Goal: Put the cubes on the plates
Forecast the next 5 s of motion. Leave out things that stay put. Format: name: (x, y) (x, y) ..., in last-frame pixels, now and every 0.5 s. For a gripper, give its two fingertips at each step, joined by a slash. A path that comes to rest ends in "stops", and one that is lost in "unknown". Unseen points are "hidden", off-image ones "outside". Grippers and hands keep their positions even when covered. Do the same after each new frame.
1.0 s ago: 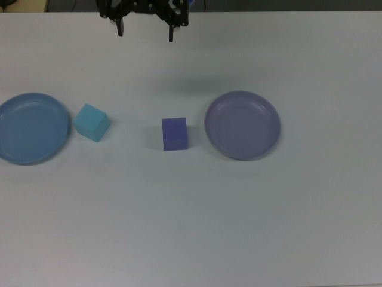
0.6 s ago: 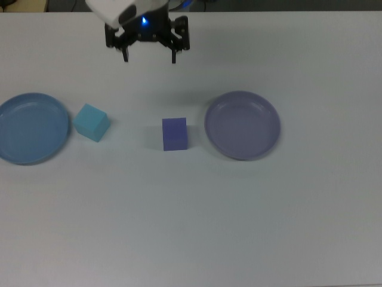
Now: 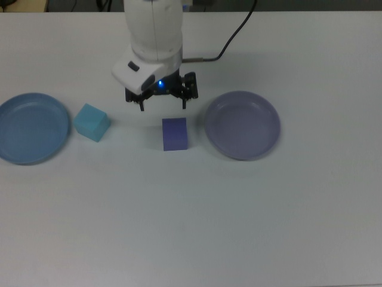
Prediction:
purple cube: (175, 134) (174, 136) (180, 139) (180, 139) (176, 139) (197, 127) (230, 114) (235, 111) stops
gripper: (144, 107)/(182, 105) (142, 134)/(177, 135) (142, 123)/(179, 125) (161, 128)/(196, 128) (162, 132)/(184, 132) (187, 114)/(208, 113) (220, 105)/(240, 101) (213, 106)/(246, 100) (102, 99)/(139, 110) (87, 114)/(117, 130) (71, 109)/(99, 128)

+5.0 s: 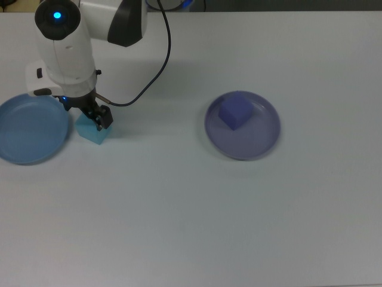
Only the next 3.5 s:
light blue cube: (94, 126) (94, 126) (94, 125) (69, 126) (17, 117) (29, 128) stops
gripper: (71, 109)/(100, 128) (73, 111)/(102, 128) (86, 120)/(106, 131) (60, 119)/(81, 128) (5, 108)/(25, 118) (21, 117)/(55, 130) (80, 57)/(122, 65) (127, 35)/(172, 40)

